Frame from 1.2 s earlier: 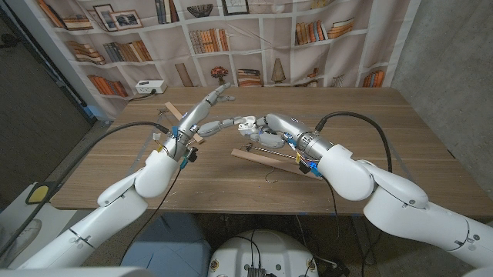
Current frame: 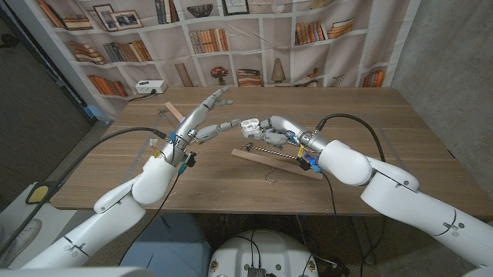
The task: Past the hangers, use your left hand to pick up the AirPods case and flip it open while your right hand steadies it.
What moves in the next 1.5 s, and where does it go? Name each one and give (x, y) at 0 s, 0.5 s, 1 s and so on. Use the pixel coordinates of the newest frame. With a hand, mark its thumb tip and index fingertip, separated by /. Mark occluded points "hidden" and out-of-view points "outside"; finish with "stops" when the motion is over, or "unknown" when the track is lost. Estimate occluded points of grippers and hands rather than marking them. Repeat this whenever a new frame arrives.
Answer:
white AirPods case: (250, 128) (254, 124) (257, 121) (254, 118)
left robot hand: (241, 121)/(227, 88) (235, 117)/(220, 85) (227, 112)/(211, 84) (214, 110)/(197, 83)
right robot hand: (248, 135)/(257, 126) (250, 130)/(261, 121) (254, 128)/(263, 119) (251, 125)/(260, 116)

